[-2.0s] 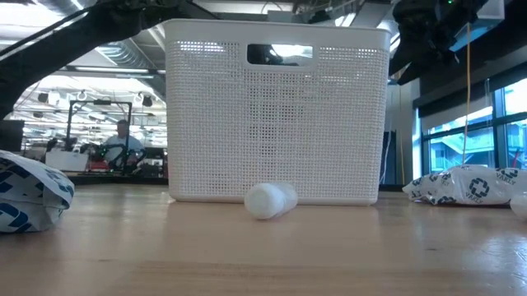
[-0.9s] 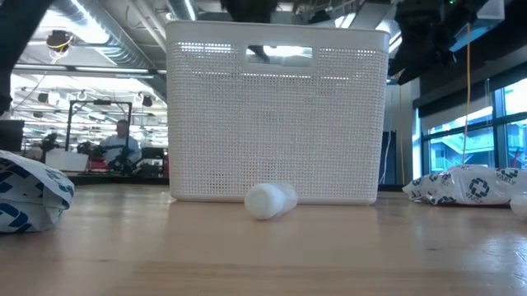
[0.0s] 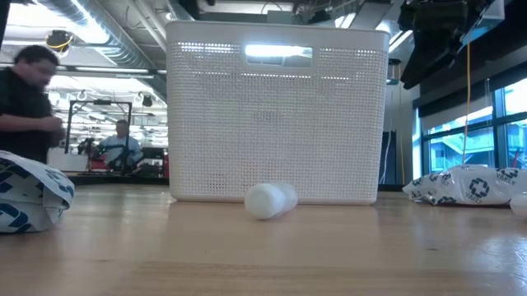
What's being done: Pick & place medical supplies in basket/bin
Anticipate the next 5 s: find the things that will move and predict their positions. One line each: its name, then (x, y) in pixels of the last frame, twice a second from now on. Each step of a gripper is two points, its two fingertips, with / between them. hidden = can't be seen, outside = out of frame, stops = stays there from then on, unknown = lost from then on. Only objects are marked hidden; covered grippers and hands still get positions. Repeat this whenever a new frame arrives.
small white plastic bottle: hidden hidden hidden hidden hidden (72, 131) (192, 10) hidden hidden hidden hidden
left gripper: (169, 5)/(197, 19) (111, 53)/(134, 58) (65, 119)/(89, 124) (25, 183)/(49, 185) (33, 197)/(44, 198) (81, 136)/(87, 137) (187, 12)/(198, 14) (259, 58)/(266, 58) (259, 140)/(268, 140) (245, 163)/(260, 163) (246, 150)/(267, 150)
right gripper: (401, 81)/(406, 89) (403, 81)/(407, 90) (394, 77)/(400, 86) (387, 74)/(395, 82) stops

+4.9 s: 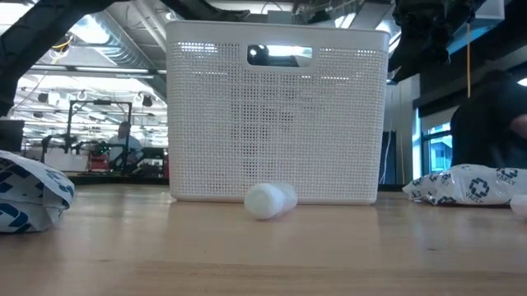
left gripper: (244, 163)/(265, 163) (257, 99)/(277, 99) outside outside (264, 147)/(310, 144) outside outside outside (253, 31)/(262, 31) (249, 82)/(259, 82) (245, 138)/(256, 138)
right gripper: (385, 73)/(394, 81) (388, 75)/(398, 83) (393, 76)/(399, 85) (396, 78)/(402, 86) (400, 80)/(405, 88) (399, 80)/(404, 88) (398, 79)/(403, 87) (396, 78)/(402, 86) (393, 77)/(402, 86) stops

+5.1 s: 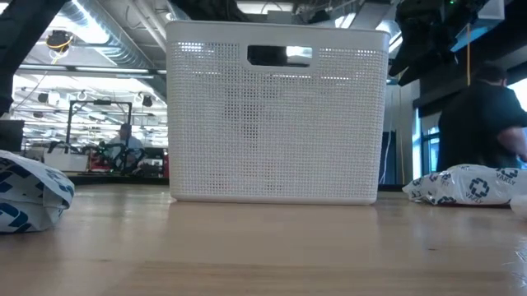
left gripper: (245, 146)/(255, 146) (237, 158)/(250, 158) (236, 143)/(256, 143) (255, 86)/(273, 86) outside outside outside outside outside outside outside
right gripper: (390, 76)/(400, 86) (390, 76)/(400, 86) (392, 75)/(402, 84) (415, 69)/(420, 78) (470, 67)/(478, 72) outside (517, 148)/(525, 148) (524, 189)/(525, 186) (524, 206)/(525, 206) (520, 148)/(525, 148) outside

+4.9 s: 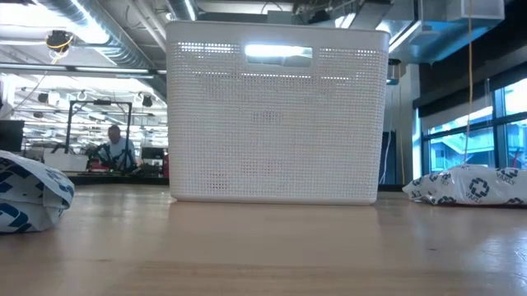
white perforated plastic basket: (277, 113) (277, 113) (277, 113) (277, 113) (277, 113) (277, 113) (283, 112) (289, 111) (295, 110) stops
right gripper: outside (260, 23)/(270, 26) (254, 104)/(265, 106) (254, 140)/(267, 143) (264, 109)/(279, 114) (273, 78)/(291, 85) (317, 71)/(332, 73) (360, 63)/(372, 62) (403, 56)/(413, 51) (440, 105)/(451, 102) (477, 155)/(489, 153)

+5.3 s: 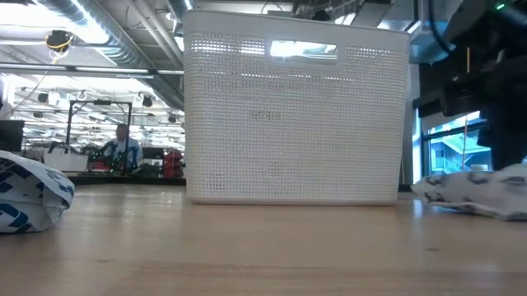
white Vakly packet with blue logos: (481, 192) (502, 199) (516, 197) (509, 199) (499, 203) (498, 204) stops
left gripper: outside outside outside outside outside (525, 112)/(525, 92) (525, 130)/(525, 110) (525, 152)/(525, 132) (525, 170)/(525, 150) (524, 187)/(525, 168) (525, 194)/(525, 174)
right gripper: (499, 184)/(512, 184) (513, 191)/(522, 191) outside (522, 191)/(525, 187) outside outside outside outside outside outside outside

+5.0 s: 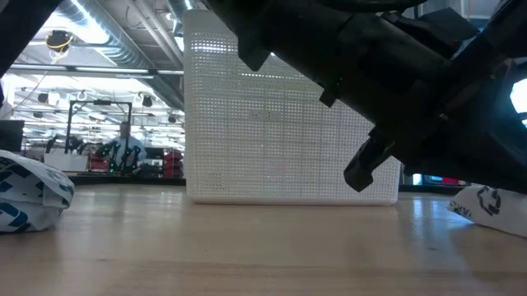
white Vakly packet with blue logos: (497, 207) (497, 208) (494, 210) (489, 208) (484, 206) (481, 206) hidden hidden hidden (300, 48) hidden
left gripper: (525, 194)/(525, 174) (525, 195)/(525, 176) (525, 194)/(525, 174) (520, 187)/(525, 169) (513, 181)/(525, 163) (509, 177)/(525, 160) outside outside outside outside outside
right gripper: outside outside outside outside outside outside outside outside outside (301, 36)/(315, 39) (298, 89)/(321, 92)

